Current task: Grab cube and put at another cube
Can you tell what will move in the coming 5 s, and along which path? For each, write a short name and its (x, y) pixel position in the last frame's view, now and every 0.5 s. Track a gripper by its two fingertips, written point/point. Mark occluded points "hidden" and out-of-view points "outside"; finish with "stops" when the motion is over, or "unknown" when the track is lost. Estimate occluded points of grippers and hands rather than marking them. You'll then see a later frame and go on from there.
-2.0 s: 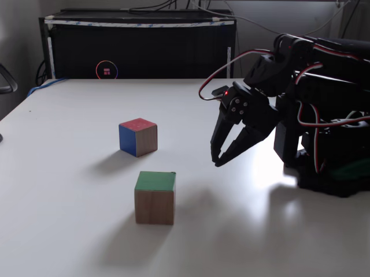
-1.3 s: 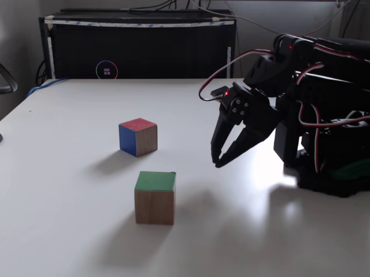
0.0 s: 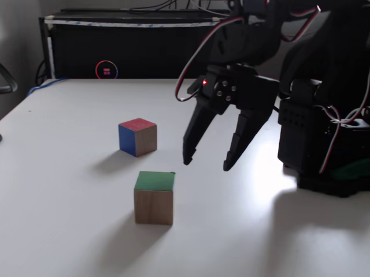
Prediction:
green-topped wooden cube: (155, 197) (155, 197) (155, 197) (156, 197) (161, 198) (165, 198) (166, 191) (156, 159) (146, 131) (137, 117) (133, 111)
gripper: (223, 172)/(191, 166) (226, 173)/(177, 169) (204, 174)/(151, 170) (188, 190)/(133, 188) (187, 205)/(136, 205) (186, 210)/(149, 210) (185, 211)/(152, 211) (178, 179)/(143, 175) (159, 145)/(127, 138) (146, 132)/(118, 124) (146, 124)/(122, 117)

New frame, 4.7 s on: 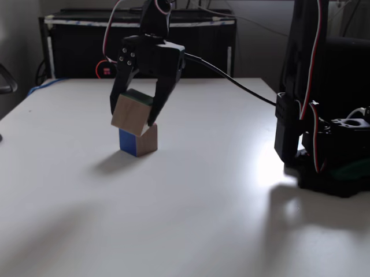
gripper: (146, 127)/(120, 120) (148, 125)/(125, 118) (149, 121)/(127, 114) (143, 122)/(122, 115) (153, 127)/(124, 122) (152, 118)/(117, 112) (163, 106)/(123, 101) (199, 82)/(152, 53) (206, 148)/(175, 124) (212, 165)/(211, 165) (216, 165)/(216, 165)

